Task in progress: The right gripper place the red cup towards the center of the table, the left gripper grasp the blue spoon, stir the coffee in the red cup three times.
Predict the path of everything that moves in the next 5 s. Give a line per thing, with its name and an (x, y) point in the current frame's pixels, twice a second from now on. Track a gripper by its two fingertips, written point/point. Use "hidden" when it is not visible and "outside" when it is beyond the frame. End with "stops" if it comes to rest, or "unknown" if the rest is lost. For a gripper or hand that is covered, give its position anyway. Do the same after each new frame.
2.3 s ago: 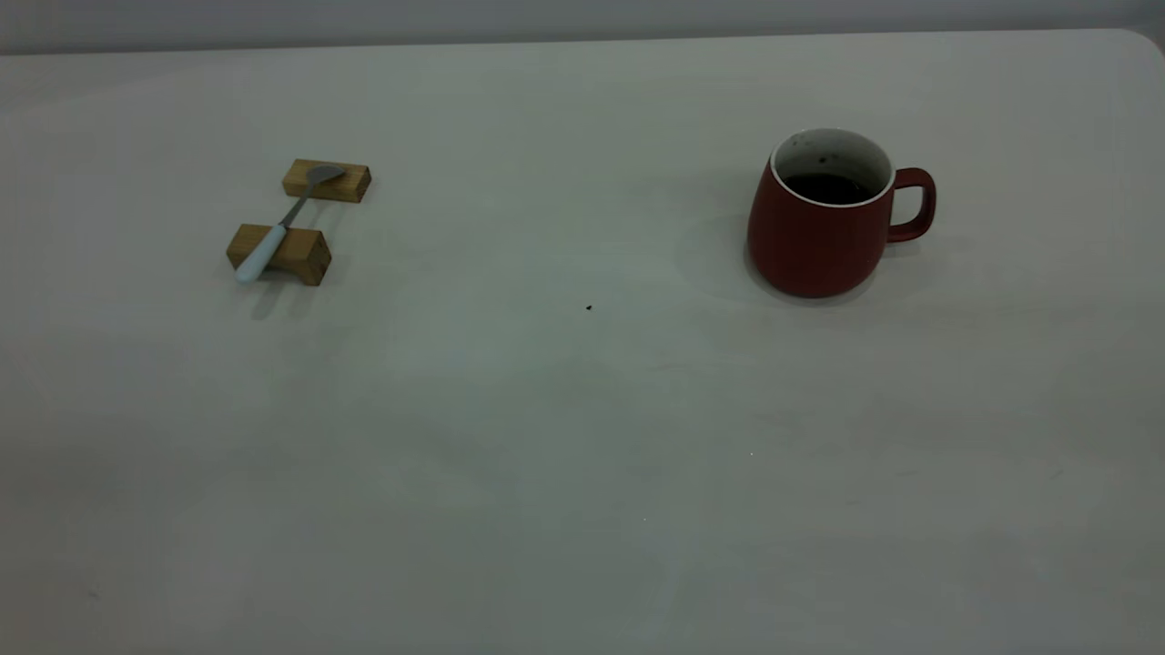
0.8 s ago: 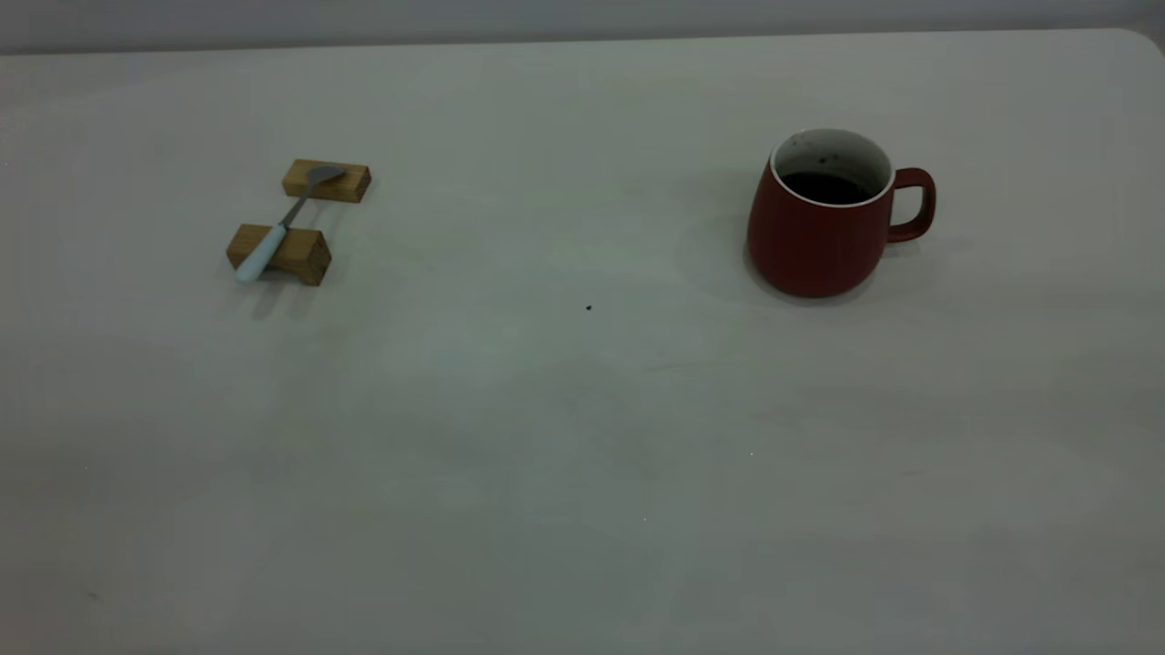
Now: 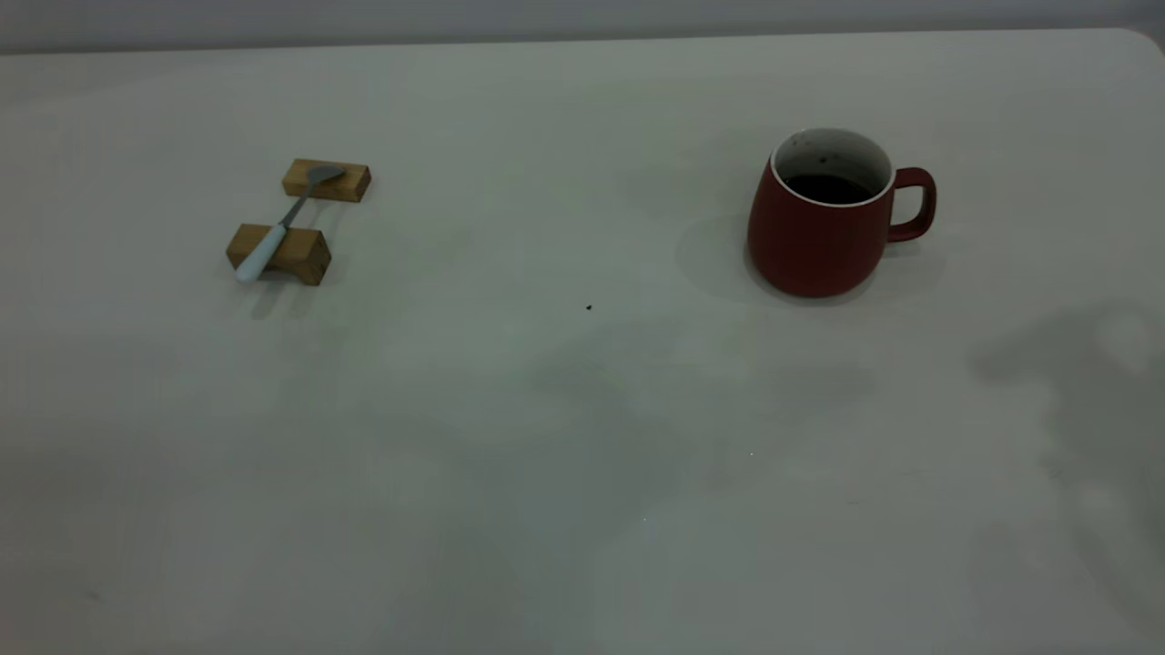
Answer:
red cup with coffee: (834, 213) (834, 213) (834, 213) (834, 213) (819, 212) (743, 216) (639, 230) (577, 246) stops
robot's right gripper: outside (1112, 159)/(1141, 92) (1016, 182)/(1014, 116) (934, 221)/(928, 157) (895, 220)/(896, 185) (814, 234)/(815, 202) (696, 265)/(698, 231) (631, 291)/(642, 245) (622, 197)/(670, 139) outside outside

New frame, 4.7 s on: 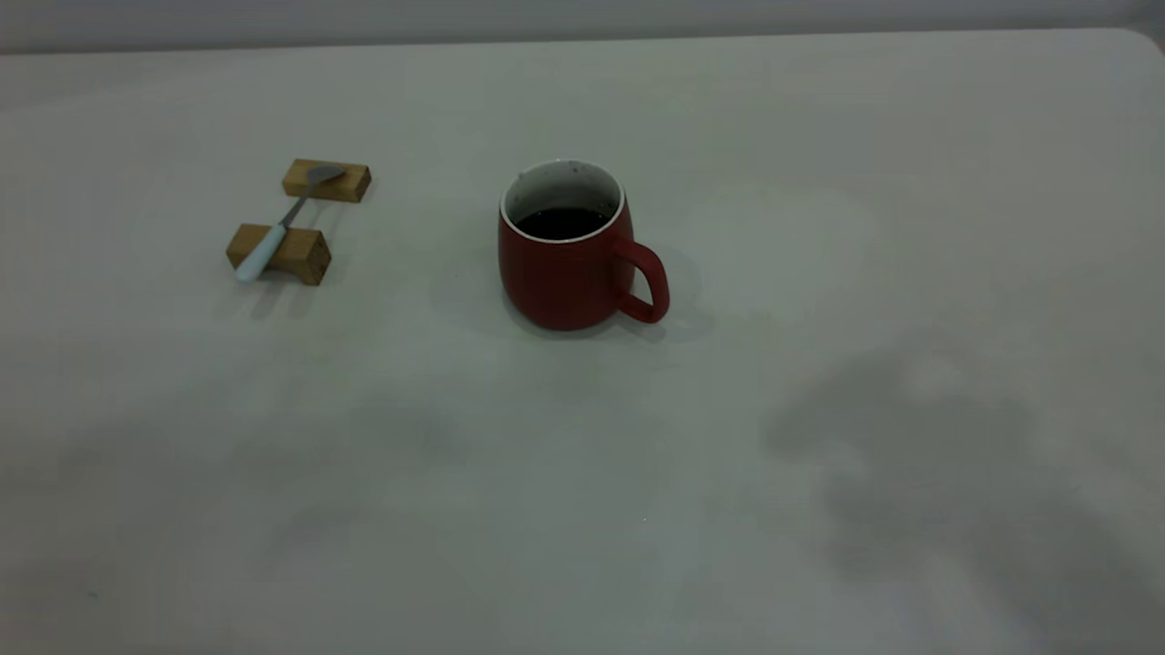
blue-handled spoon: (286, 224) (286, 224) (286, 224) (286, 224) (286, 224) (286, 224) (286, 224) (286, 224) (286, 224) (299, 207) (406, 70)
robot's left gripper: outside outside outside outside outside outside outside (142, 222)/(236, 223) (208, 278)/(283, 281) (258, 280)/(279, 280) (408, 78)/(424, 56)

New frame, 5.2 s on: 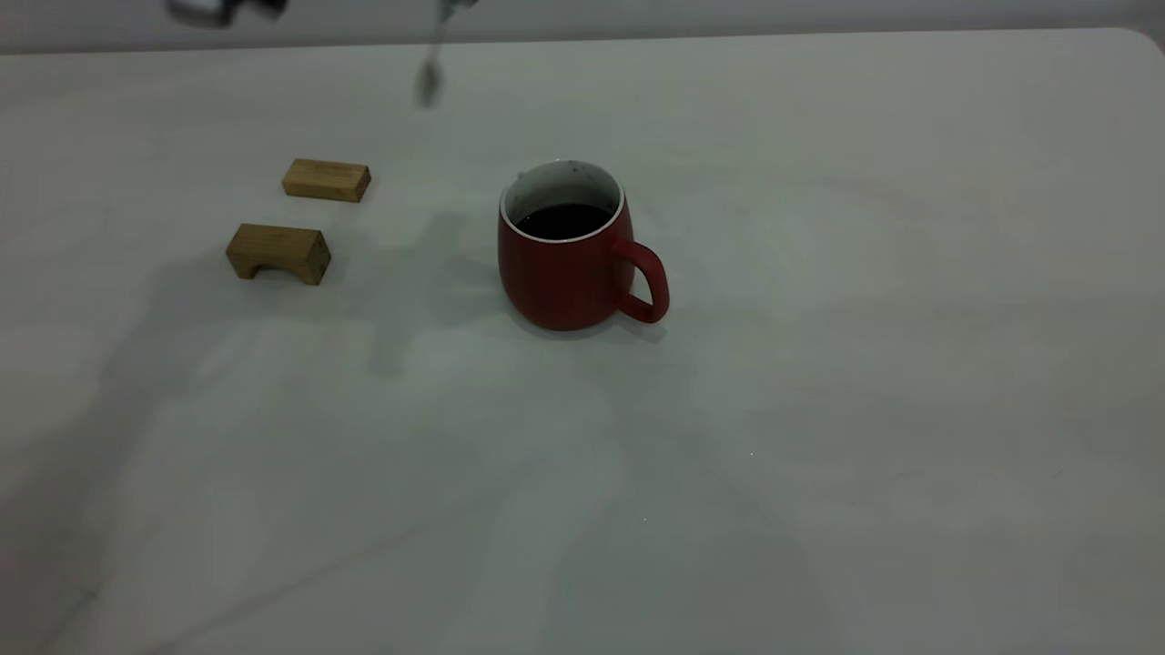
blue-handled spoon: (440, 25) (555, 120) (573, 169) (566, 183) (565, 182) (569, 176) (553, 198) (581, 207) (593, 206) stops
robot's left gripper: outside (604, 40)/(607, 22) (608, 114)/(607, 96) (609, 149)/(608, 133) (628, 147)/(628, 131) (613, 125)/(613, 107) (598, 159)/(601, 140) (622, 174)/(625, 157) (600, 191)/(605, 152) (502, 192)/(561, 126) outside

